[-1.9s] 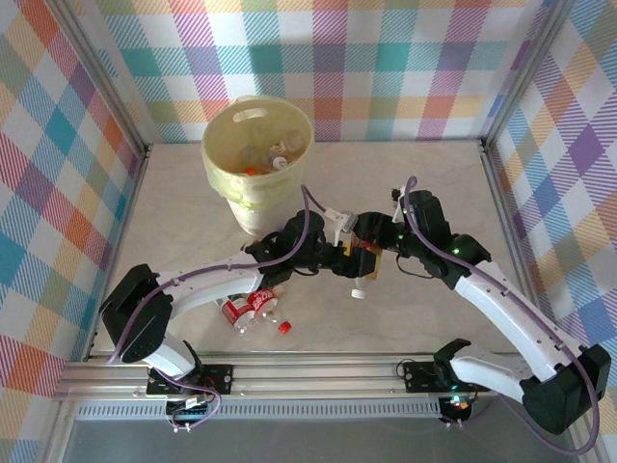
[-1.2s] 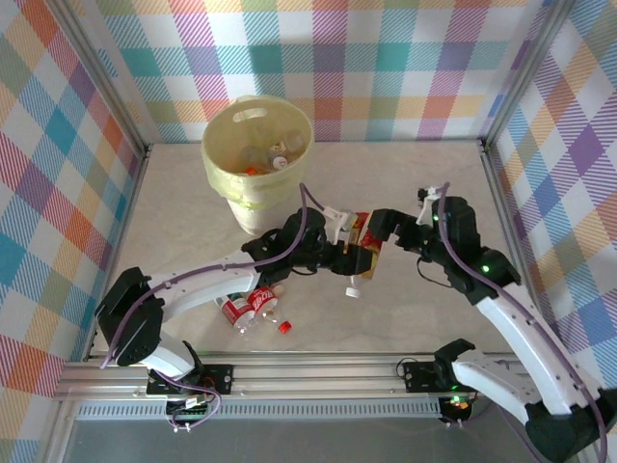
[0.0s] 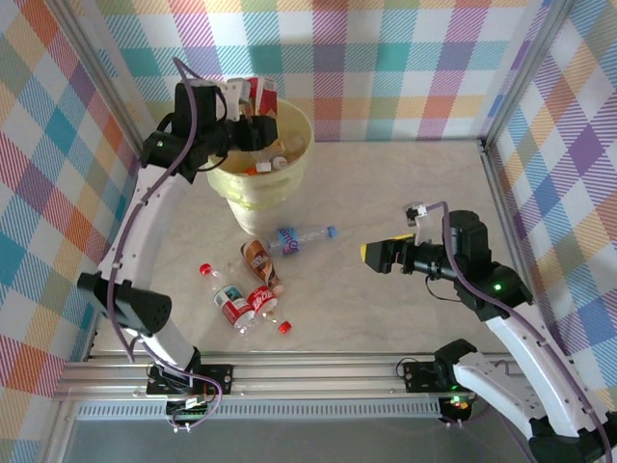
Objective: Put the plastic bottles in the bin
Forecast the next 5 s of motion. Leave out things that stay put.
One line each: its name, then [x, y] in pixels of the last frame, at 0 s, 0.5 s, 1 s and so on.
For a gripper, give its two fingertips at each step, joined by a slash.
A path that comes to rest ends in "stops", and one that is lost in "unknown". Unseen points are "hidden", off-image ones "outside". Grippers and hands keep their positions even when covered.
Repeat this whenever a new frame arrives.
red and gold label bottle with white cap: [262, 121] [263, 123] [266, 151] [273, 160] stops
Coca-Cola bottle: [257, 294] [257, 294] [257, 294] [257, 294] [257, 294] [257, 294] [257, 294] [257, 294] [259, 291] [285, 274] [318, 253]
robot's left gripper: [252, 125]/[272, 126] [254, 125]/[273, 126] [250, 132]/[280, 131] [242, 126]/[275, 126] [261, 154]/[285, 162] [276, 175]/[297, 188] [274, 173]/[296, 187] [273, 173]/[295, 187] [273, 173]/[295, 187] [267, 183]/[293, 192] [267, 224]/[295, 219]
robot's right gripper: [365, 240]/[392, 235] [360, 240]/[386, 239] [348, 245]/[373, 242] [331, 261]/[355, 252] [316, 287]/[341, 272] [293, 307]/[311, 293] [277, 323]/[292, 308] [276, 325]/[288, 313] [279, 322]/[286, 315] [310, 314]/[317, 307] [335, 292]/[344, 286]

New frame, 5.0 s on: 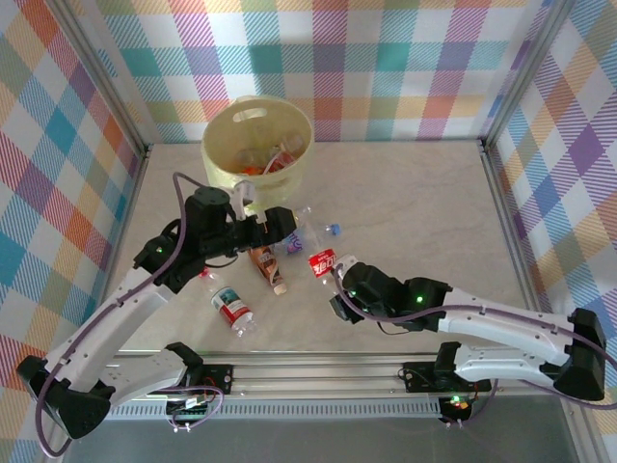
Coca-Cola bottle: [318, 253] [316, 250] [309, 229] [294, 177] [272, 151] [251, 124] [247, 142] [244, 147] stops
robot's left gripper: [267, 225]/[295, 219] [299, 241]/[323, 233] [308, 230]/[322, 226] [273, 151]/[291, 149] [234, 96]/[257, 95] [237, 102]/[259, 109] [237, 117]/[267, 129] [239, 123]/[276, 132] [267, 191]/[298, 208] [279, 234]/[306, 250] [285, 236]/[312, 252]
robot's right gripper: [335, 292]/[344, 286] [331, 290]/[340, 283] [321, 293]/[342, 276] [321, 284]/[350, 265] [323, 271]/[356, 260] [340, 254]/[372, 253] [342, 245]/[369, 254] [335, 224]/[355, 240] [326, 215]/[344, 235] [327, 216]/[339, 232] [326, 213]/[335, 226]

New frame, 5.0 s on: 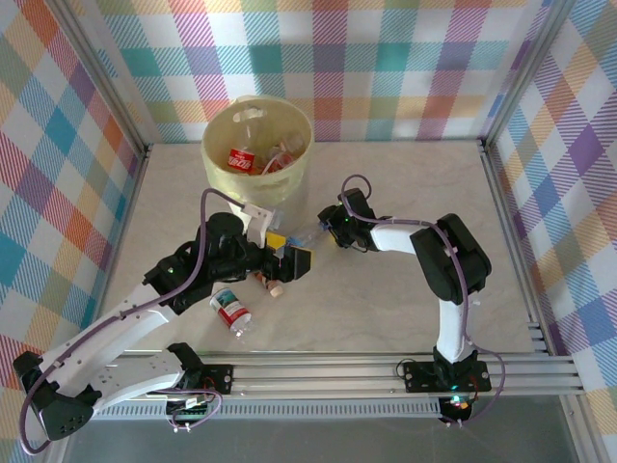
clear bottle with blue label and cap: [298, 240] [299, 242] [309, 239] [332, 234] [345, 241] [348, 245] [348, 247] [331, 202] [300, 136] [259, 115] [271, 121]
robot's left gripper: [285, 236]/[312, 252] [285, 237]/[312, 253] [284, 242]/[312, 258] [296, 255]/[325, 272] [322, 245]/[349, 261] [338, 247]/[357, 257] [339, 248]/[356, 257] [322, 222]/[341, 230] [282, 132]/[305, 136] [245, 120]/[267, 115] [257, 125]/[278, 114]
robot's right gripper: [326, 213]/[335, 226] [324, 212]/[331, 222] [329, 210]/[333, 216] [357, 182]/[362, 187] [357, 191]/[363, 194] [356, 197]/[362, 200] [352, 196]/[368, 203] [361, 212]/[386, 208] [364, 226]/[389, 215] stops

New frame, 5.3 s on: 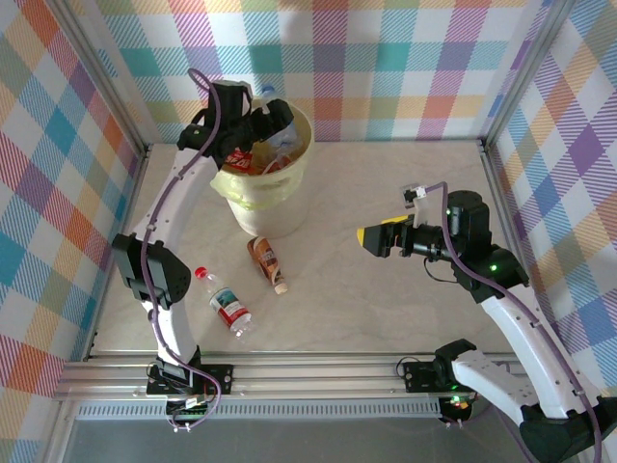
brown coffee bottle: [266, 263] [266, 263] [266, 263] [266, 263] [266, 263] [266, 262] [281, 266] [303, 250] [291, 256] [291, 257] [282, 238]
robot's left gripper: [258, 129]/[287, 115] [246, 125]/[279, 118] [236, 199]/[266, 205] [233, 235]/[260, 239] [229, 234]/[255, 239] [228, 235]/[255, 238] [231, 239]/[257, 240] [253, 256]/[278, 253] [281, 251]/[300, 247] [289, 247]/[304, 243] [285, 238]/[298, 235]
robot's right gripper: [362, 224]/[386, 217] [333, 247]/[357, 238] [296, 277]/[317, 266] [279, 289]/[297, 278] [274, 281]/[290, 272] [275, 279]/[285, 273] [294, 285]/[303, 279] [313, 270]/[323, 265] [303, 279]/[312, 273] [301, 281]/[310, 274] [294, 285]/[315, 269]

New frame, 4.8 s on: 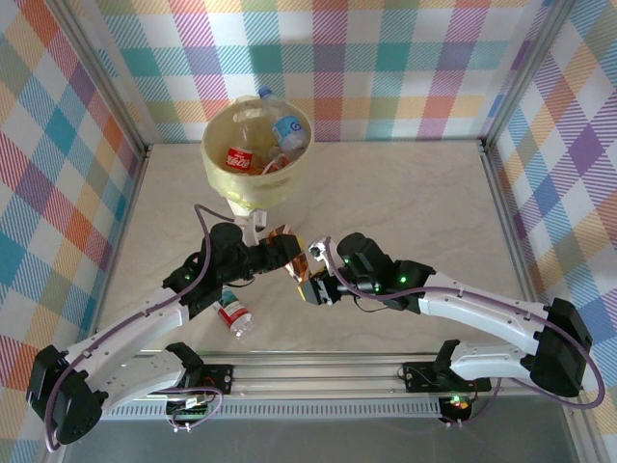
brown coffee bottle: [291, 255] [268, 214] [243, 133] [242, 137] [244, 149] [250, 155] [255, 156] stops
water bottle with red cap and red-green label: [226, 303] [226, 303] [226, 303] [226, 303] [226, 303] [226, 303] [226, 303] [225, 303] [223, 304] [222, 305] [251, 298]
robot's left gripper: [290, 244]/[302, 241] [261, 196]/[277, 195] [230, 120]/[249, 114] [229, 127]/[248, 118] [219, 139]/[243, 132] [210, 131]/[242, 122] [200, 180]/[233, 177] [201, 207]/[232, 210] [208, 210]/[236, 211] [217, 214]/[244, 217] [221, 217]/[249, 218]
robot's right gripper: [300, 280]/[309, 273] [297, 284]/[322, 264] [300, 283]/[326, 263] [303, 284]/[329, 265] [302, 286]/[328, 267] [302, 286]/[328, 267] [285, 299]/[310, 280] [246, 318]/[270, 296] [231, 321]/[256, 299] [231, 322]/[253, 301] [244, 318]/[260, 303]

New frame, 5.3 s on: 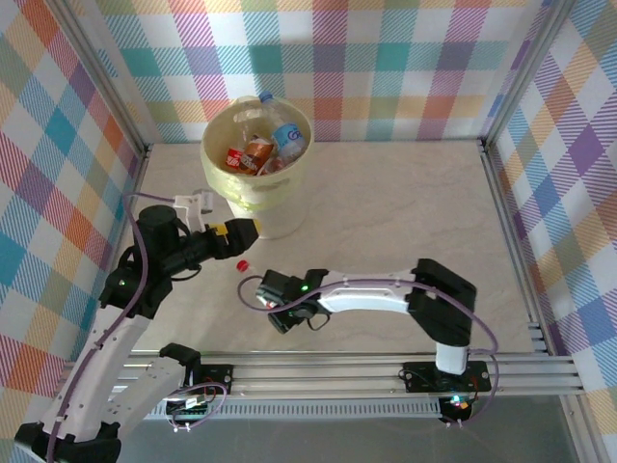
water bottle with red cap and red-green label: [269, 294] [276, 284] [284, 274] [291, 263] [275, 212] [259, 161] [246, 133] [244, 143] [244, 153] [239, 157] [238, 157]
robot's left gripper: [233, 224]/[258, 224] [259, 253]/[283, 245] [272, 254]/[293, 243] [276, 250]/[289, 243] [261, 211]/[276, 207] [236, 118]/[253, 110] [219, 122]/[234, 110] [218, 137]/[239, 120] [201, 138]/[230, 123] [185, 164]/[218, 160] [182, 230]/[216, 220]
robot's right gripper: [280, 311]/[296, 298] [303, 284]/[322, 274] [297, 291]/[314, 280] [297, 289]/[314, 277] [307, 284]/[335, 262] [325, 278]/[355, 257] [326, 279]/[356, 258] [323, 281]/[353, 260] [325, 278]/[356, 258] [334, 228]/[371, 212] [373, 212]/[411, 205]

